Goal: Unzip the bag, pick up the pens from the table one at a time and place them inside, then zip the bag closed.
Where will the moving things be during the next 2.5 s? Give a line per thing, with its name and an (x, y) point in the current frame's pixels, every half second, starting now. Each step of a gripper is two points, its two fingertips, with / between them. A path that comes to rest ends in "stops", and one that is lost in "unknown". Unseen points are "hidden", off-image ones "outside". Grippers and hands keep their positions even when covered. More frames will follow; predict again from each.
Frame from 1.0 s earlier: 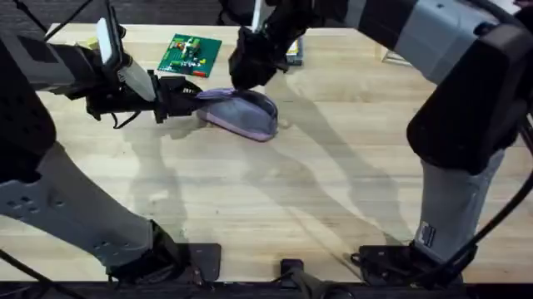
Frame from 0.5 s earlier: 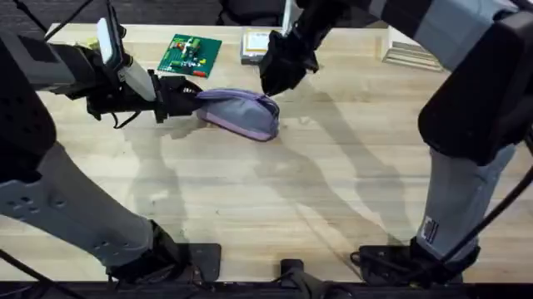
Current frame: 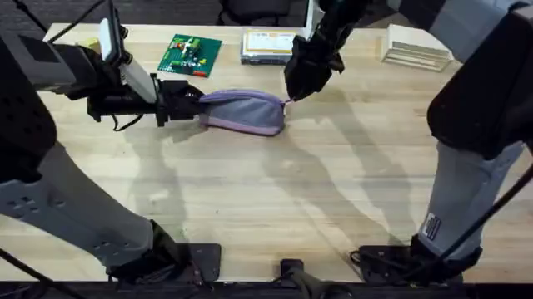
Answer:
robot's left gripper: (209, 99)/(209, 99) (210, 102)/(210, 102) (211, 102)/(211, 102) (210, 102)/(210, 103) (204, 91)/(212, 114) (203, 90)/(212, 116)
robot's right gripper: (296, 94)/(296, 95) (301, 94)/(301, 94) (304, 107)/(304, 107) (285, 77)/(321, 82) (283, 72)/(322, 66) (287, 65)/(330, 56)

